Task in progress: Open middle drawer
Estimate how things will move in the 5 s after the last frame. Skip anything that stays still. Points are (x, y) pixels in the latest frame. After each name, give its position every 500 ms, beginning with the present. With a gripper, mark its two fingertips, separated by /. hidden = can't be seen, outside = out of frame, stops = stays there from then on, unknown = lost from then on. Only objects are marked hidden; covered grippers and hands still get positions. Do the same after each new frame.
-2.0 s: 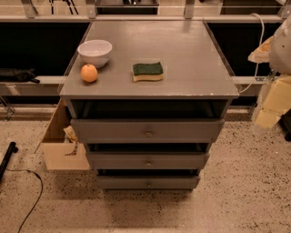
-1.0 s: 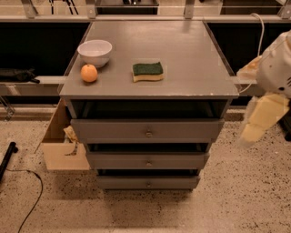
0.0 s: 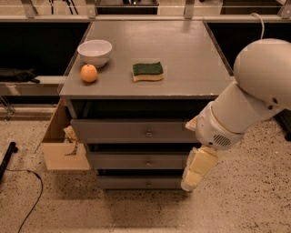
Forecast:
robot gripper: (186, 188)/(186, 126) (188, 183)/(201, 133) (190, 177)/(217, 139) (193, 177)/(217, 137) (194, 176)/(209, 131) (194, 177)/(205, 129) (191, 178)/(204, 132) (185, 190)/(195, 143) (178, 203)/(186, 154) (182, 203)/(199, 152) (179, 195)/(202, 145)

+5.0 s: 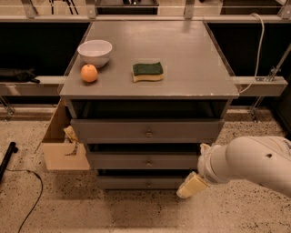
robot gripper: (179, 195)/(202, 145) (177, 201)/(198, 150) (173, 205)/(191, 154) (172, 203)/(189, 153) (170, 200)/(188, 152) (169, 204)/(185, 156) (166, 202)/(183, 155) (168, 194)/(185, 154) (172, 187)/(191, 152) (176, 184)/(195, 151) (174, 187)/(194, 153)

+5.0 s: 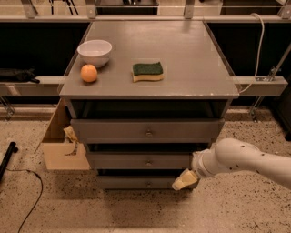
robot gripper: (174, 187)/(194, 153) (171, 187)/(190, 152) (168, 186)/(186, 152) (166, 186)/(182, 151) (166, 187)/(181, 152) (165, 186)/(182, 152) (161, 184)/(181, 150) (161, 184)/(181, 149) (161, 186)/(180, 151) (162, 181)/(180, 148) (163, 172)/(181, 144)

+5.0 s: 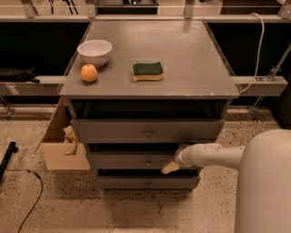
robot gripper: (163, 172)/(181, 144) (163, 173)/(181, 144) (162, 177)/(181, 144) (164, 170)/(180, 145) (168, 162)/(179, 146) (168, 162)/(179, 147) (168, 163)/(179, 147) (169, 164)/(178, 149) (170, 165)/(178, 150) stops

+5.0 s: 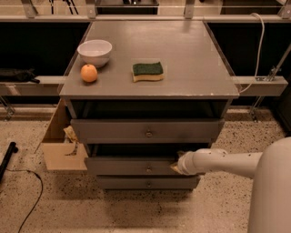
grey drawer with knob: (148, 158) (148, 160) (148, 161) (148, 162) (148, 163) (148, 164) (148, 165) (148, 165) (148, 166) stops
robot gripper: (171, 167)/(178, 152) (171, 170)/(179, 155) (171, 172)/(179, 157) (171, 172)/(179, 158) (172, 175)/(179, 160) (172, 177)/(179, 162) (172, 178)/(179, 163) (173, 180)/(179, 165) (172, 182)/(179, 167) (173, 183)/(179, 168) (173, 187)/(180, 172)

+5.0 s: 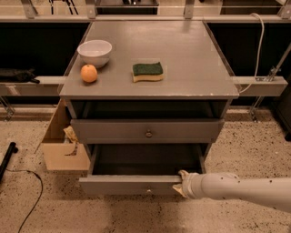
grey drawer with knob: (148, 168) (148, 168) (148, 168) (148, 169) (148, 170) (148, 171) (148, 172) (148, 173) (148, 175) stops
robot gripper: (173, 187)/(180, 172) (173, 187)/(179, 172) (173, 187)/(179, 172) (174, 189)/(181, 174) (175, 192)/(183, 176) (176, 195)/(184, 178) (176, 195)/(184, 179) (177, 197)/(184, 181) (177, 201)/(185, 184) (177, 203)/(185, 187) (177, 203)/(185, 187)

